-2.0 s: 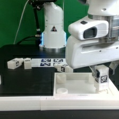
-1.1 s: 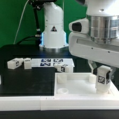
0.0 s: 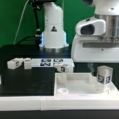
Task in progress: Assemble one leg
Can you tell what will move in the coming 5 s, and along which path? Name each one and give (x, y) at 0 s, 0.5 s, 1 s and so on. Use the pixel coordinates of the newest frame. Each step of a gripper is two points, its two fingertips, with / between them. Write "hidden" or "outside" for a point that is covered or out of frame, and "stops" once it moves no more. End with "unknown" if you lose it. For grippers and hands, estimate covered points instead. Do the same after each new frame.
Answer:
gripper: (97, 76)/outside (99, 78)/outside (99, 80)/(114, 73) (103, 78)/(110, 75) (101, 78)/(110, 76) (98, 77)/(109, 78) (97, 76)/(107, 80) (93, 75)/(117, 80) (96, 77)/outside (98, 80)/(115, 74) (101, 79)/(110, 74)

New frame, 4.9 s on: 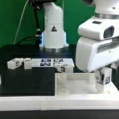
gripper: (100, 80)/(112, 74) (102, 78)/(109, 75) (98, 78)/(109, 77) (97, 77)/(107, 80) (94, 76)/(108, 81) (94, 77)/(118, 80) (95, 79)/(118, 78) (97, 80)/(115, 74) (96, 82)/(113, 75) (100, 80)/(109, 77) (100, 80)/(109, 77)

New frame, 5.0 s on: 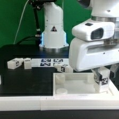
white table leg with tags: (102, 80) (104, 80) (104, 81) (104, 81) (104, 81) (104, 81) (104, 81) (103, 81) (104, 81) stops
gripper: (100, 80)/(109, 77) (98, 79)/(109, 79) (97, 78)/(106, 81) (97, 76)/(107, 83) (95, 75)/(115, 82) (95, 77)/outside (95, 80)/(116, 76) (97, 80)/(112, 76) (100, 79)/(110, 78) (99, 77)/(110, 79) (100, 76)/(108, 80)

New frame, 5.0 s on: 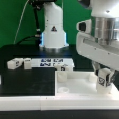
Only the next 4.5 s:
white table leg with tags: (105, 81) (104, 81) (104, 81) (104, 81) (104, 81) (103, 81) (103, 81) (100, 80) (94, 80) (94, 80)
white square tabletop: (84, 85) (84, 85) (84, 86) (84, 86) (84, 86) (83, 86) (83, 85) (77, 83) (75, 84) (74, 85)
gripper: (100, 76)/(108, 80) (95, 75)/(113, 83) (93, 77)/(117, 80) (93, 79)/(116, 78) (94, 81)/(112, 76) (98, 80)/(107, 78) (100, 78)/(110, 79) (96, 76)/(106, 79) (87, 74)/(96, 79) (83, 72)/(101, 82)

